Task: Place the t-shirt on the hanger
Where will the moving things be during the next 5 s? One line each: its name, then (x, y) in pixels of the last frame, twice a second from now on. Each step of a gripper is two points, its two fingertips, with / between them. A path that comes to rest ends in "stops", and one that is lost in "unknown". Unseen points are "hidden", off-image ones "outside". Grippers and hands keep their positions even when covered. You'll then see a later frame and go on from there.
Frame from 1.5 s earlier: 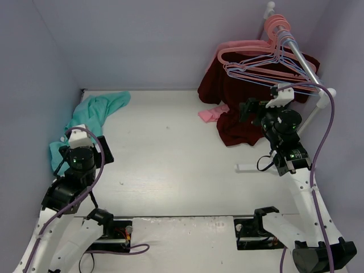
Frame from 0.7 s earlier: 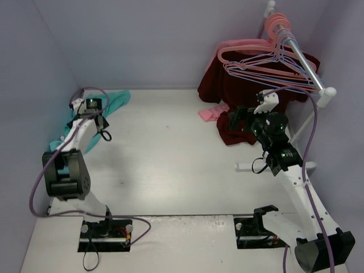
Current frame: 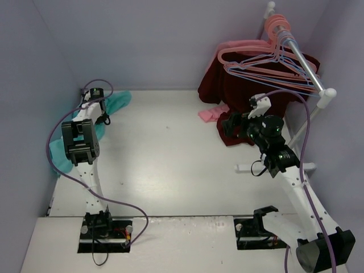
teal t-shirt: (86, 127) (139, 144) (187, 159) (187, 159) (187, 159) (185, 159) (183, 159) (165, 114) (156, 106) (154, 142) (154, 146)
robot's left gripper: (100, 124)/(100, 124) (163, 140)/(163, 140) (148, 129)/(164, 129) (149, 158)/(165, 160) (153, 170)/(162, 172) (157, 172)/(157, 172) (152, 169)/(152, 169) (124, 90)/(124, 90) (106, 68)/(106, 68) (143, 156)/(143, 156) (138, 138)/(155, 136)
robot's right gripper: (222, 121)/(242, 117) (219, 120)/(238, 115) (211, 116)/(228, 111) (191, 123)/(202, 116) (176, 138)/(182, 131) (170, 151)/(175, 142) (171, 145)/(171, 145) (172, 74)/(172, 74) (184, 65)/(184, 65) (189, 148)/(189, 148) (192, 131)/(203, 129)

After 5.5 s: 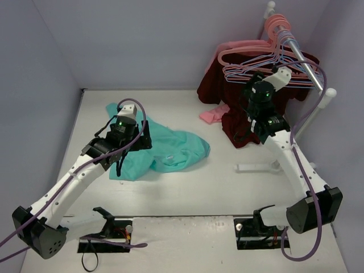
blue wire hanger: (274, 73) (274, 73) (274, 73) (274, 73) (276, 71) (288, 71) (292, 73) (278, 88) (245, 108) (190, 132) (176, 144)
robot's left gripper: (131, 141)/(149, 140) (131, 147)/(148, 146) (130, 148)/(147, 146) (130, 149)/(147, 147) (130, 151)/(147, 149) (130, 151)/(147, 150) (132, 152)/(148, 151) (132, 153)/(149, 151) (129, 154)/(147, 152) (130, 155)/(147, 153) (134, 151)/(150, 149)
robot's right gripper: (251, 82)/(259, 88) (257, 68)/(264, 75) (255, 70)/(261, 77) (253, 66)/(258, 73) (256, 61)/(259, 65) (262, 71)/(262, 71) (266, 75)/(266, 75) (254, 87)/(254, 87) (215, 115)/(215, 115) (183, 146)/(183, 146) (179, 165)/(179, 165)

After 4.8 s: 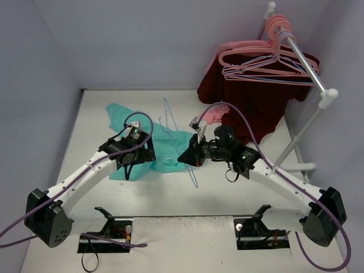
blue wire hanger: (177, 142) (176, 146) (175, 150) (173, 152) (173, 154) (173, 156) (172, 159) (159, 156) (140, 147) (131, 150) (131, 153)
robot's left gripper: (135, 160)/(151, 157) (124, 132)/(139, 137) (141, 116)/(147, 133) (151, 127)/(151, 145) (156, 125)/(156, 143) (160, 135)/(159, 144) (161, 142)/(161, 142) (153, 146)/(153, 146) (131, 144)/(131, 144) (122, 150)/(122, 150) (120, 150)/(120, 150)
robot's right gripper: (179, 159)/(179, 159) (186, 157)/(186, 157) (187, 165)/(187, 165) (189, 168)/(189, 168) (188, 172)/(188, 172) (188, 173)/(188, 173) (188, 173)/(188, 173) (191, 158)/(191, 150) (194, 129)/(195, 128) (185, 146)/(185, 146) (186, 156)/(188, 155)

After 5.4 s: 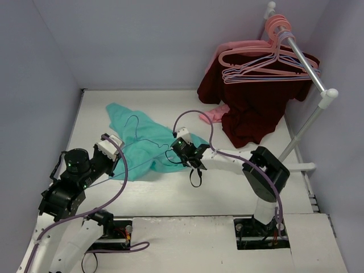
teal t-shirt: (154, 146) (154, 146) (152, 144) (151, 142) (154, 140) (171, 136) (179, 137) (177, 146) (183, 139) (188, 129) (191, 130)
blue wire hanger: (132, 154) (138, 160) (146, 156) (152, 149) (157, 139) (163, 121) (168, 123) (174, 134) (178, 130) (180, 117) (183, 118)
robot's left gripper: (123, 152)/(123, 152) (129, 156)/(129, 156) (137, 154)/(137, 154) (143, 149)/(143, 149) (151, 144)/(151, 144) (152, 121)/(152, 121) (158, 123)/(158, 123) (166, 137)/(166, 137) (170, 129)/(170, 129) (170, 118)/(170, 118) (172, 118)/(172, 118)
robot's right gripper: (189, 159)/(192, 158) (192, 159)/(192, 159) (191, 150)/(191, 150) (189, 149)/(189, 149) (182, 127)/(182, 127) (172, 105)/(172, 105) (163, 115)/(163, 115) (180, 131)/(180, 131) (171, 120)/(171, 120) (173, 117)/(174, 115) (185, 112)/(192, 100)

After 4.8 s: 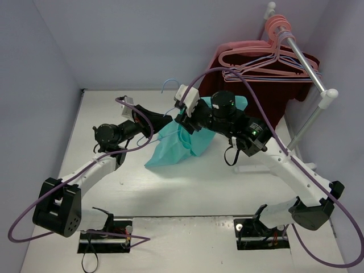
teal t-shirt: (191, 130) (191, 131) (192, 132) (194, 134) (196, 133) stops
blue wire hanger: (183, 118) (184, 118) (185, 120) (186, 122) (190, 113) (191, 109) (191, 110) (191, 111) (193, 113) (195, 115) (196, 117)
robot's left gripper: (171, 119)/(171, 119) (172, 119)/(172, 119) (173, 121)/(173, 121) (174, 119)/(174, 119) (145, 78)/(159, 89) (163, 120)/(180, 119) (173, 133)/(185, 131) (177, 139)/(189, 139) (175, 139)/(188, 138) (175, 141)/(181, 141) (143, 124)/(143, 124)
robot's right gripper: (176, 117)/(182, 107) (208, 104)/(219, 89) (196, 116)/(201, 101) (195, 109)/(195, 109) (200, 106)/(200, 106) (198, 103)/(198, 103) (198, 105)/(198, 105) (199, 105)/(199, 105) (199, 108)/(199, 108) (203, 110)/(203, 110) (204, 114)/(204, 114)

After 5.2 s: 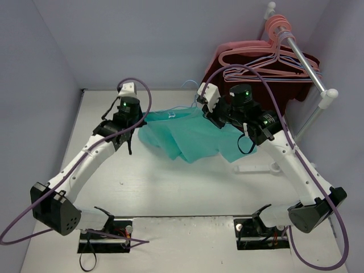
teal t-shirt: (196, 134) (188, 123) (180, 111) (174, 117) (176, 125) (172, 119) (171, 115) (171, 116) (171, 116) (171, 115) (171, 111)
blue wire hanger: (196, 118) (191, 107) (181, 94) (172, 101) (175, 108) (173, 100) (172, 96) (172, 96) (171, 96) (167, 92) (161, 86)
robot's left gripper: (139, 116)/(139, 116) (136, 102)/(136, 102) (140, 67)/(140, 67) (150, 90)/(150, 90) (154, 98)/(154, 98) (154, 87)/(162, 89) (163, 84)/(173, 89) (171, 75)/(179, 81) (180, 79)/(181, 79) (170, 69)/(171, 70) (164, 63)/(165, 64)
robot's right gripper: (204, 114)/(204, 114) (204, 112)/(204, 112) (185, 83)/(185, 83) (178, 102)/(178, 102) (183, 106)/(183, 106) (182, 95)/(182, 95) (181, 93)/(181, 93) (180, 94)/(180, 94) (180, 94)/(180, 94) (184, 108)/(198, 91) (191, 99)/(208, 78)

